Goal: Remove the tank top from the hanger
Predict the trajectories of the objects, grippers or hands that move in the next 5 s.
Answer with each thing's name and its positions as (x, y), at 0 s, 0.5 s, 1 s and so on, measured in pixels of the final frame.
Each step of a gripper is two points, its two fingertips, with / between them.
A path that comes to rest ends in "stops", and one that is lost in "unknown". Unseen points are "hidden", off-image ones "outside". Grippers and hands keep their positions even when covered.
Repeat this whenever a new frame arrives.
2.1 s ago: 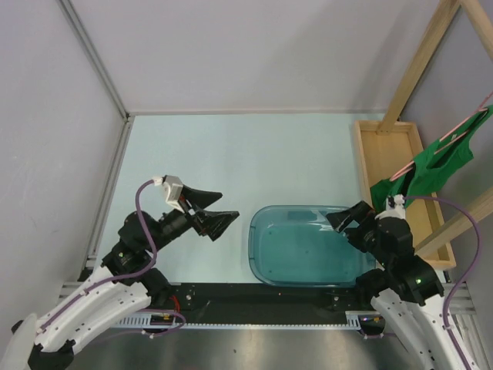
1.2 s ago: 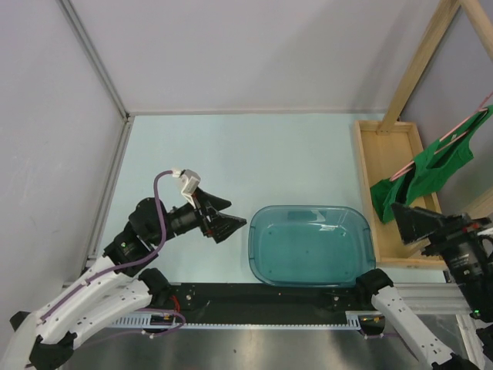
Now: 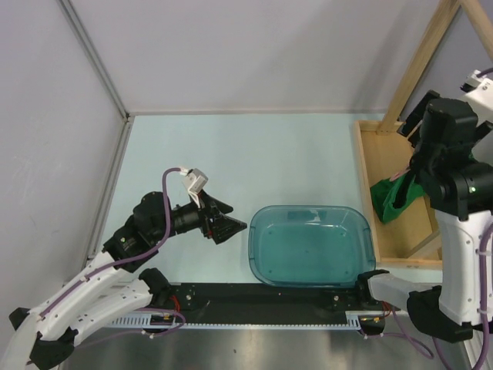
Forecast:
green tank top: (428, 170) (428, 170) (426, 168) (416, 151) (377, 131) (347, 147) (319, 162) (315, 168) (316, 169) (316, 172) (314, 177)
pink wire hanger: (454, 133) (454, 132) (454, 127) (447, 110) (391, 98) (362, 122) (337, 144) (337, 148) (340, 154) (345, 168) (348, 183)
robot's left gripper: (233, 209)/(246, 223) (232, 208)/(244, 222) (240, 201)/(251, 212) (247, 194)/(258, 204) (250, 179)/(265, 191) (252, 125)/(269, 137) (280, 113)/(300, 119) (283, 114)/(305, 118) (294, 117)/(299, 118) (291, 117)/(291, 117) (286, 120)/(286, 120)
robot's right gripper: (421, 120)/(451, 138) (424, 121)/(444, 135) (444, 128)/(447, 130) (447, 109)/(447, 109) (392, 105)/(392, 105) (337, 129)/(337, 129) (329, 146)/(330, 146) (328, 150)/(328, 150) (332, 156)/(332, 156) (342, 179)/(342, 179) (349, 202)/(349, 202)

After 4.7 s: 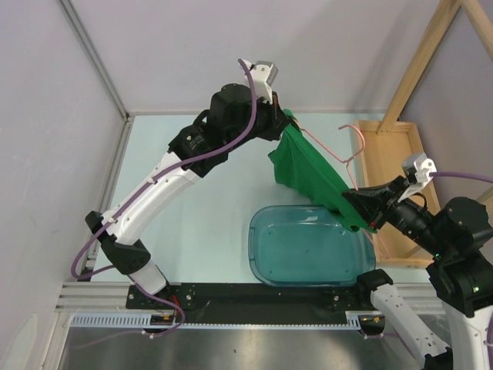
green tank top: (316, 173) (313, 179) (316, 181) (314, 170) (305, 155) (306, 178) (307, 183) (307, 183) (306, 184) (303, 185) (301, 186)
pink wire hanger: (347, 177) (349, 187) (357, 175) (353, 144) (330, 111) (318, 119) (315, 122) (315, 122) (308, 115) (302, 104) (305, 94)
robot's left gripper: (287, 117)/(287, 117) (287, 121)/(287, 121) (287, 125)/(287, 125) (286, 125)/(286, 125) (281, 94)/(283, 94) (273, 99)/(291, 102) (303, 108)/(314, 112) (312, 115)/(322, 117) (325, 111)/(325, 111) (308, 93)/(308, 93) (313, 99)/(313, 99)
robot's right gripper: (344, 190)/(344, 190) (352, 207)/(352, 207) (357, 206)/(357, 206) (356, 160)/(356, 160) (331, 119)/(331, 119) (318, 127)/(318, 127) (313, 130)/(314, 130) (311, 131)/(311, 131) (309, 131)/(311, 131) (302, 131)/(318, 129) (288, 132)/(298, 128)

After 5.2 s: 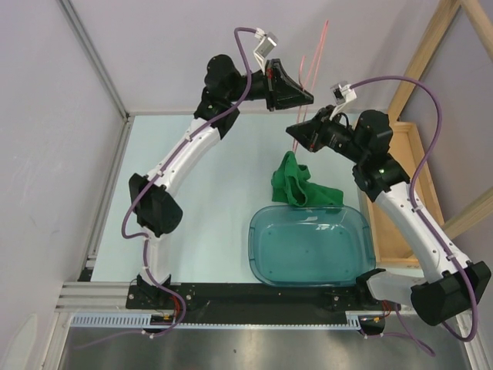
green tank top: (301, 187) (293, 196) stops
pink wire hanger: (307, 91) (324, 79) (380, 78) (436, 107) (460, 112) (467, 128) (469, 143) (469, 148) stops
robot's left gripper: (312, 98)/(312, 98) (274, 74)/(281, 77) (250, 129)/(260, 135) (249, 164)/(261, 171) (246, 167)/(259, 174) (244, 171)/(257, 178) (243, 174)/(256, 181) (243, 174)/(258, 182) (257, 173)/(274, 181) (282, 170)/(299, 176) (289, 199)/(303, 207)
robot's right gripper: (288, 128)/(289, 128) (298, 110)/(298, 110) (342, 99)/(342, 99) (392, 104)/(392, 104) (421, 98)/(421, 98) (441, 114)/(441, 114) (431, 127)/(431, 128) (429, 129)/(433, 160) (367, 153)/(392, 166) (332, 190)/(356, 186) (330, 199)/(354, 193)

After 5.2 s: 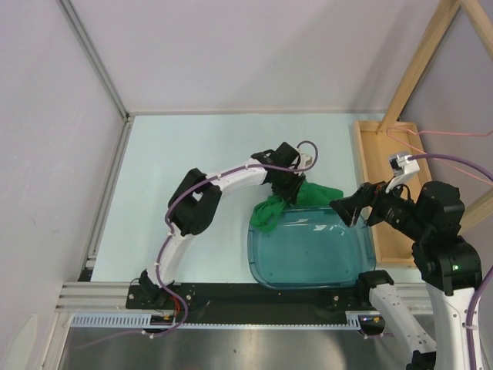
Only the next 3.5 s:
green tank top: (293, 200) (287, 173) (284, 159) (299, 217) (297, 237) (301, 244) (300, 248) (300, 248)
robot's left gripper: (288, 199)/(294, 202) (285, 153)/(285, 153) (294, 124)/(294, 124) (302, 198)/(302, 198) (302, 201)/(302, 201) (307, 230)/(307, 231) (293, 210)/(308, 225) (223, 182)/(241, 193)
robot's right gripper: (331, 201)/(355, 193) (333, 199)/(358, 193) (339, 192)/(365, 188) (348, 194)/(375, 190) (349, 192)/(375, 188) (348, 191)/(375, 188) (348, 191)/(375, 190) (340, 189)/(364, 193)

